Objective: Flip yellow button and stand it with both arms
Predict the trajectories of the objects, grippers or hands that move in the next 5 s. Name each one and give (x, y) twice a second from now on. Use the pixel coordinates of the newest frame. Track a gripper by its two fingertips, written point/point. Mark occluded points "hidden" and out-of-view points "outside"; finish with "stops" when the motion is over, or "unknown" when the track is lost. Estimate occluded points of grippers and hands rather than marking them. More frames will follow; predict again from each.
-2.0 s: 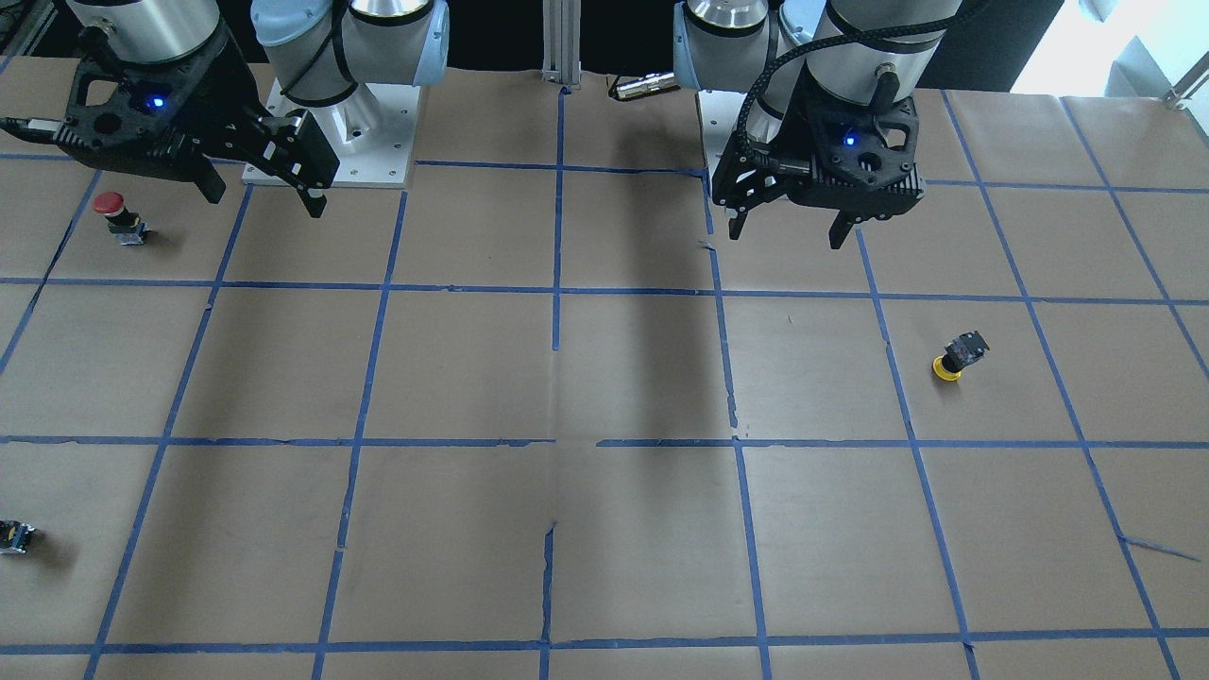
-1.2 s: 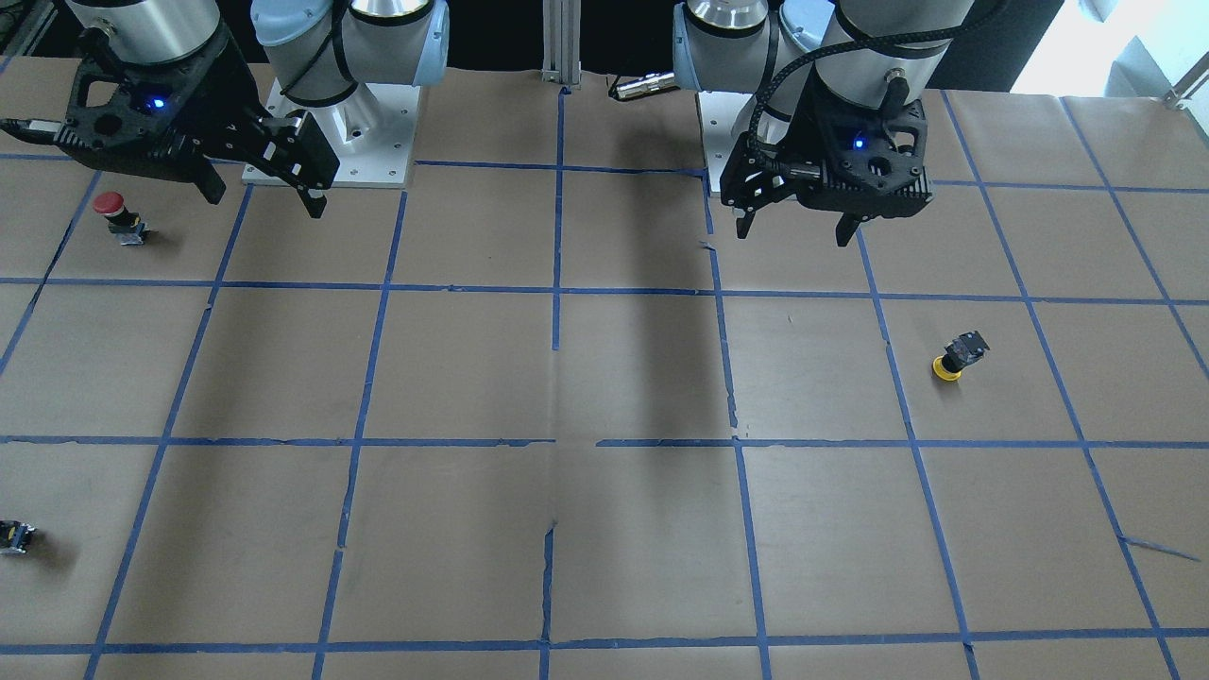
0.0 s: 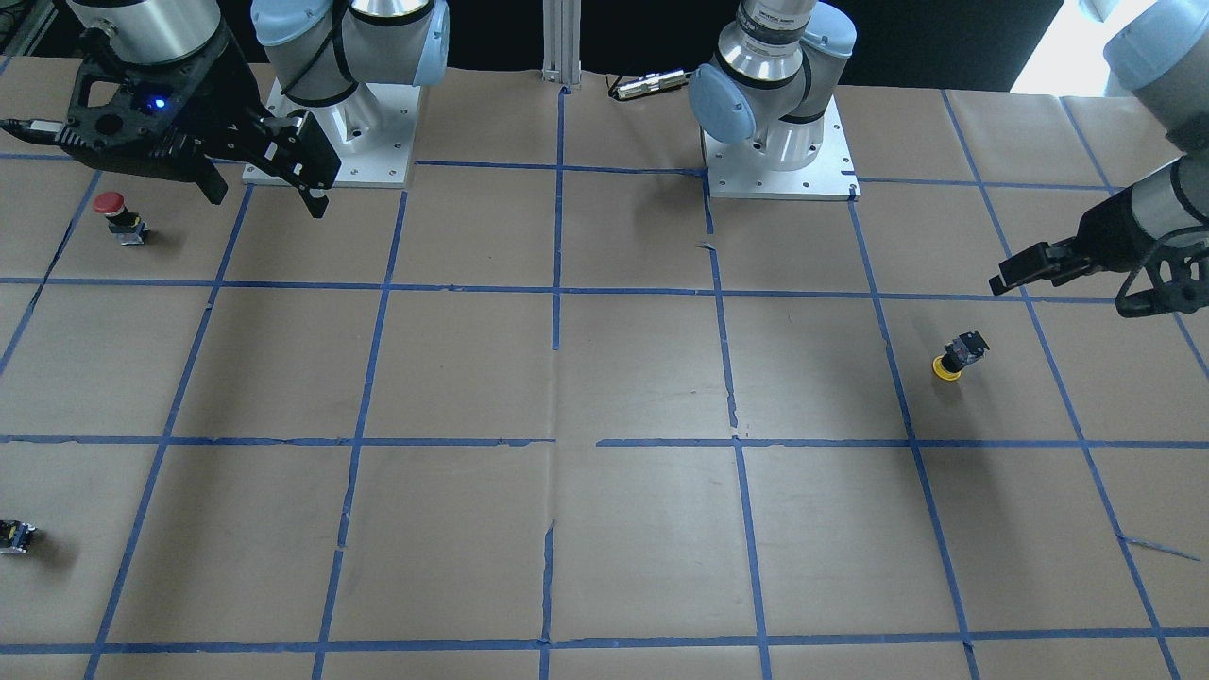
yellow push button: (960, 355) (960, 355) (960, 355) (927, 367) (894, 379) (782, 368) (626, 344) (537, 298) (513, 260) (510, 225) (501, 211)
robot's left gripper: (1048, 279)/(993, 287) (1019, 341)/(969, 350) (992, 342)/(946, 353) (967, 343)/(949, 348) (935, 360)/(920, 357) (804, 374)/(794, 364) (640, 342)/(635, 323) (550, 294)/(547, 269) (519, 254)/(520, 227) (521, 230)/(526, 202) (518, 222)/(523, 194)
robot's right gripper: (317, 211)/(225, 198) (317, 210)/(226, 198) (315, 209)/(224, 197) (314, 208)/(222, 196) (313, 209)/(220, 196) (312, 209)/(219, 196) (313, 208)/(221, 196) (319, 210)/(230, 197) (325, 209)/(251, 194) (345, 212)/(299, 187) (405, 213)/(380, 179)

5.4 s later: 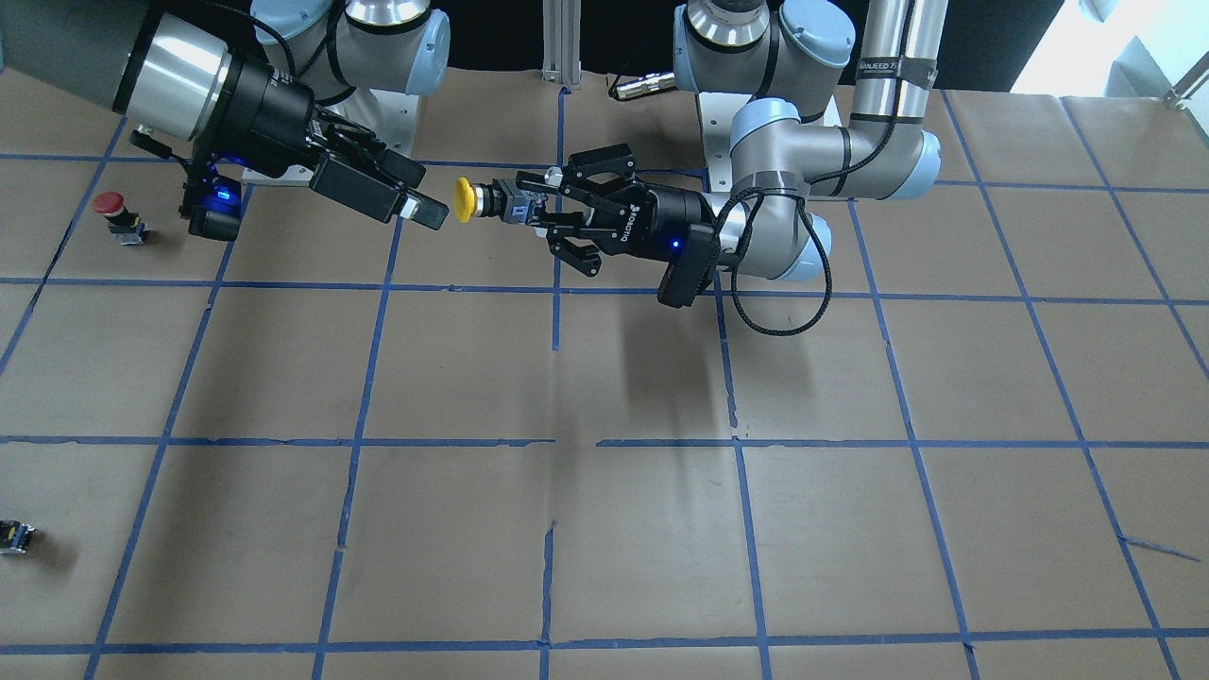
yellow push button: (495, 200) (492, 197) (489, 195) (487, 195) (487, 195) (472, 201) (449, 211) (394, 230) (271, 269) (170, 300) (124, 312)
robot's left gripper: (508, 210)/(514, 181) (502, 206)/(510, 177) (501, 202)/(508, 173) (500, 202)/(507, 173) (499, 202)/(507, 173) (499, 203)/(507, 173) (502, 216)/(521, 146) (519, 254)/(504, 178) (547, 321)/(486, 271) (657, 285)/(578, 275) (766, 236)/(683, 238)
robot's right gripper: (441, 214)/(422, 177) (458, 210)/(441, 172) (467, 210)/(451, 171) (469, 205)/(456, 168) (475, 206)/(465, 173) (477, 199)/(471, 180) (468, 201)/(463, 182) (392, 232)/(382, 218) (279, 254)/(252, 246) (188, 307)/(154, 303) (119, 315)/(86, 314)

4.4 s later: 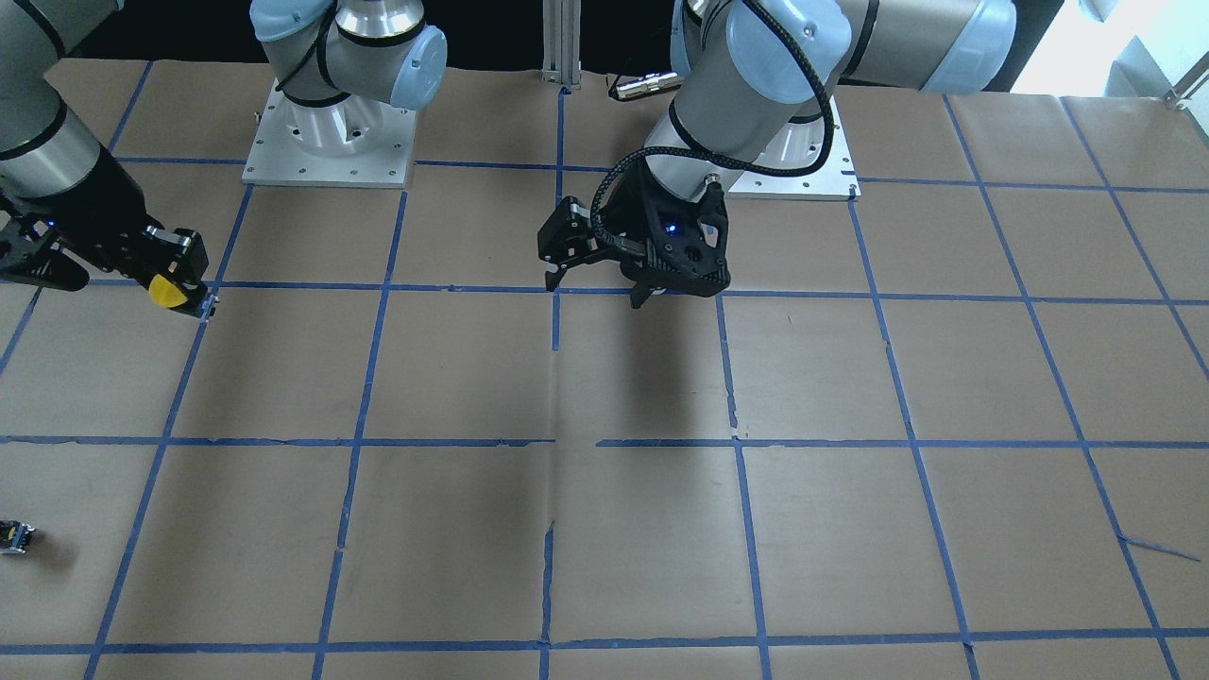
yellow push button: (183, 297) (137, 309) (91, 321) (62, 332) (62, 339) (64, 347) stops
robot's left gripper: (621, 306)/(544, 288) (741, 239)/(658, 239) (817, 231)/(731, 231) (850, 230)/(761, 228) (852, 231)/(763, 229) (856, 229)/(767, 227) (861, 228)/(771, 227) (862, 225)/(772, 224) stops
robot's right gripper: (205, 291)/(173, 286) (136, 318)/(102, 317) (89, 310)/(58, 313) (76, 329)/(46, 333) (76, 334)/(48, 338) (81, 338)/(54, 342) (77, 349)/(48, 352) (83, 333)/(22, 337) (50, 286)/outside (137, 249)/(56, 241) (309, 213)/(220, 207)

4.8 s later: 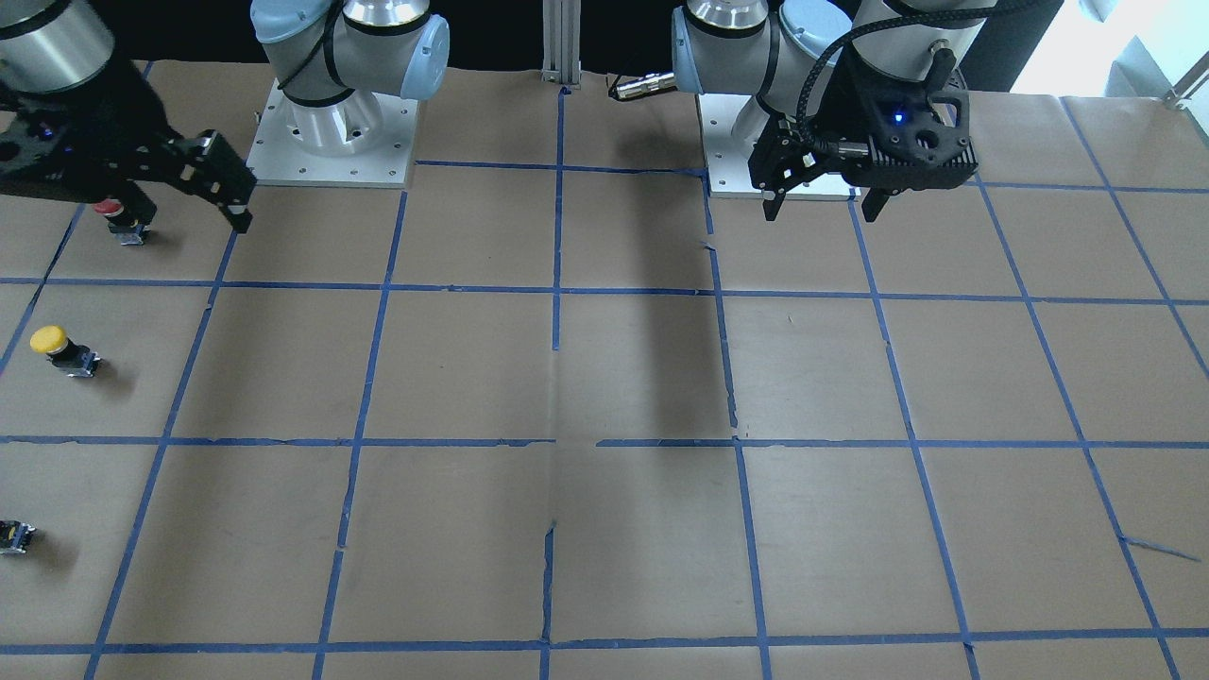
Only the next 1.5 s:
robot's right gripper: (241, 227)/(154, 220) (347, 203)/(256, 199) (326, 209)/(236, 202) (318, 210)/(229, 202)

